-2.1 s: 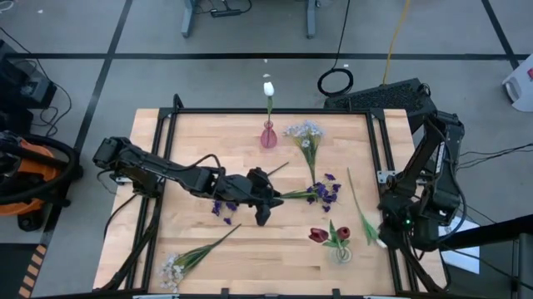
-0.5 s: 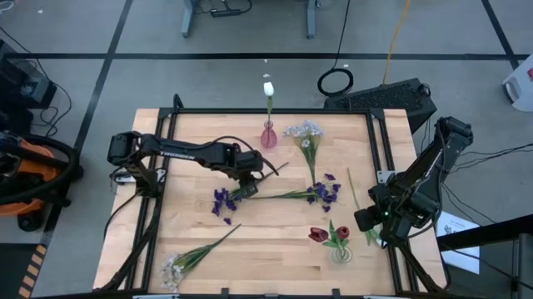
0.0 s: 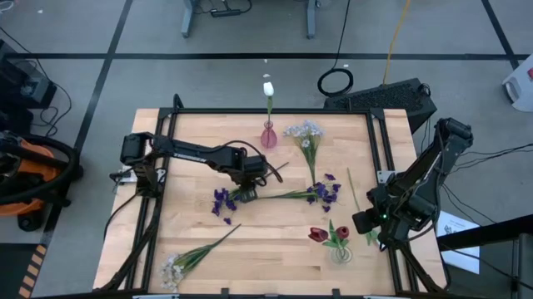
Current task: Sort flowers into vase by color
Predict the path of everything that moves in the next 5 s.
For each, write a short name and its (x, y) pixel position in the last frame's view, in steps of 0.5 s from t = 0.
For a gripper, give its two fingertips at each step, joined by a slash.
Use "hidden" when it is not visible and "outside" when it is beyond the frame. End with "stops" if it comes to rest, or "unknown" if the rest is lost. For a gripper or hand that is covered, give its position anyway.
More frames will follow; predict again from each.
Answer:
purple flower bunch: (236, 196) (236, 196) (235, 193) (233, 187) (248, 182) (264, 174) (265, 173) (267, 173) (270, 177) stops
robot's left gripper: (249, 181)/(250, 188) (247, 183)/(249, 190) (248, 186)/(248, 187) (245, 181)/(245, 181) (264, 168)/(264, 168) (280, 161)/(280, 161) (281, 158)/(281, 158) (285, 159)/(285, 159) (285, 163)/(285, 163) stops
robot's right gripper: (364, 219)/(364, 219) (362, 221)/(362, 221) (362, 222)/(362, 222) (358, 201)/(358, 201) (345, 156)/(345, 156) (306, 148)/(306, 146) (307, 150)/(305, 143) (312, 147)/(310, 139) (310, 147)/(309, 142) (307, 148)/(306, 143) (305, 147)/(305, 146)

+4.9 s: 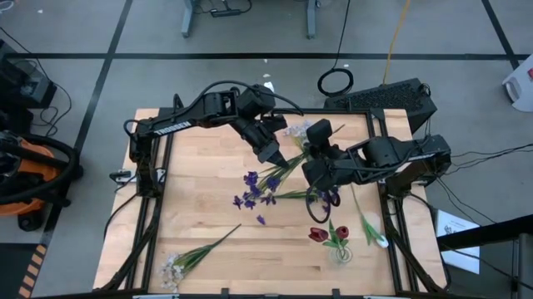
purple flower bunch: (272, 178) (268, 174) (280, 147) (322, 136) (360, 171) (363, 209) (356, 229) (355, 226) (351, 227) (347, 227) (346, 225)
robot's left gripper: (287, 166)/(287, 166) (290, 162)/(291, 164) (280, 124)/(281, 128) (256, 118)/(257, 125) (260, 146)/(260, 152) (268, 169)/(267, 174) (276, 177)/(276, 182) (277, 181)/(277, 187) stops
robot's right gripper: (305, 147)/(305, 145) (310, 151)/(310, 151) (317, 153)/(317, 153) (344, 160)/(344, 160) (348, 219)/(348, 219) (344, 253)/(344, 253) (342, 249)/(342, 248) (340, 242)/(340, 241) (338, 244)/(339, 240) (350, 255)/(352, 246) (373, 242)/(374, 239)

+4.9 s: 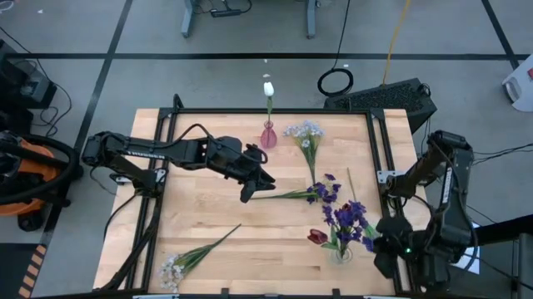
robot's left gripper: (275, 181)/(275, 187) (264, 178)/(266, 184) (265, 180)/(266, 187) (256, 187)/(257, 194) (248, 180)/(250, 187) (249, 170)/(252, 176) (255, 163)/(260, 167) (253, 165)/(257, 170) (245, 166)/(249, 171) (243, 168)/(246, 174) (226, 178)/(228, 184)
robot's right gripper: (368, 249)/(370, 244) (377, 228)/(377, 228) (381, 222)/(381, 222) (370, 197)/(370, 197) (353, 180)/(353, 180) (338, 163)/(338, 163) (326, 140)/(326, 140) (318, 145)/(319, 145) (312, 162)/(317, 160) (309, 170)/(317, 167) (309, 171)/(311, 171)

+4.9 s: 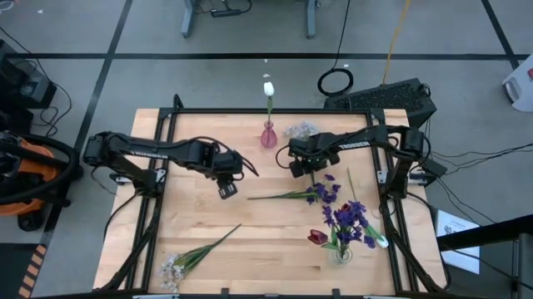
white flower bunch: (306, 144) (298, 136) (293, 90) (295, 84) (297, 78) (278, 81) (273, 82) (274, 78) (272, 77) (269, 86) (266, 95)
robot's left gripper: (228, 173)/(231, 179) (217, 186)/(220, 192) (223, 173)/(226, 177) stops
robot's right gripper: (308, 171)/(313, 169) (306, 167)/(306, 167) (297, 124)/(297, 124) (290, 99)/(290, 99) (283, 105)/(283, 105) (271, 104)/(271, 104) (272, 104)/(272, 104) (273, 100)/(273, 100) (268, 98)/(268, 98) (268, 103)/(268, 103) (267, 115)/(269, 112)

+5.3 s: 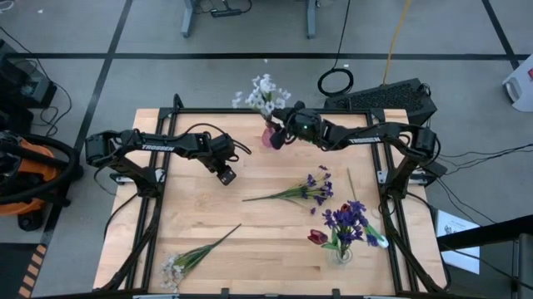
purple flower bunch: (303, 192) (303, 192) (303, 192) (303, 192) (303, 192) (303, 192) (303, 187) (302, 163) (301, 138) (300, 116) (301, 103)
robot's left gripper: (226, 171)/(229, 176) (226, 172)/(229, 176) (226, 176)/(230, 180) (227, 191)/(230, 196) (236, 196)/(240, 200) (271, 189)/(273, 195) (274, 193)/(275, 198) (270, 197)/(270, 198) (272, 180)/(272, 180) (288, 149)/(288, 149) (292, 143)/(292, 143)
robot's right gripper: (268, 120)/(272, 115) (289, 116)/(295, 109) (325, 142)/(326, 142) (341, 165)/(341, 165) (357, 172)/(357, 171) (359, 174)/(359, 174) (359, 171)/(359, 171) (358, 169)/(358, 169) (357, 167)/(357, 167) (333, 147)/(333, 147) (305, 140)/(305, 140)

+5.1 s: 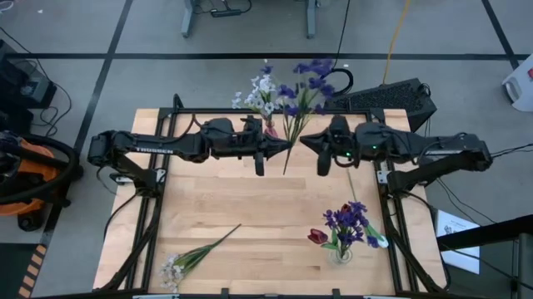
purple flower bunch: (301, 100) (304, 99) (306, 98) (305, 97) (302, 91) (303, 93) (302, 100) (331, 104) (369, 107) (371, 158) (386, 215)
robot's left gripper: (292, 143)/(292, 143) (291, 143)/(291, 143) (291, 136)/(291, 136) (291, 137)/(291, 137) (291, 135)/(291, 135) (291, 137)/(291, 137) (291, 138)/(291, 141) (283, 143)/(283, 150) (273, 149)/(274, 157) (269, 157)/(270, 164) (270, 161)/(271, 168)
robot's right gripper: (300, 139)/(300, 138) (290, 148)/(292, 143) (288, 156)/(290, 151) (289, 149)/(290, 144) (286, 145)/(287, 140) (283, 144)/(285, 138) (285, 141)/(285, 141) (302, 135)/(302, 135) (328, 152)/(328, 152) (335, 210)/(335, 210) (342, 265)/(342, 265)

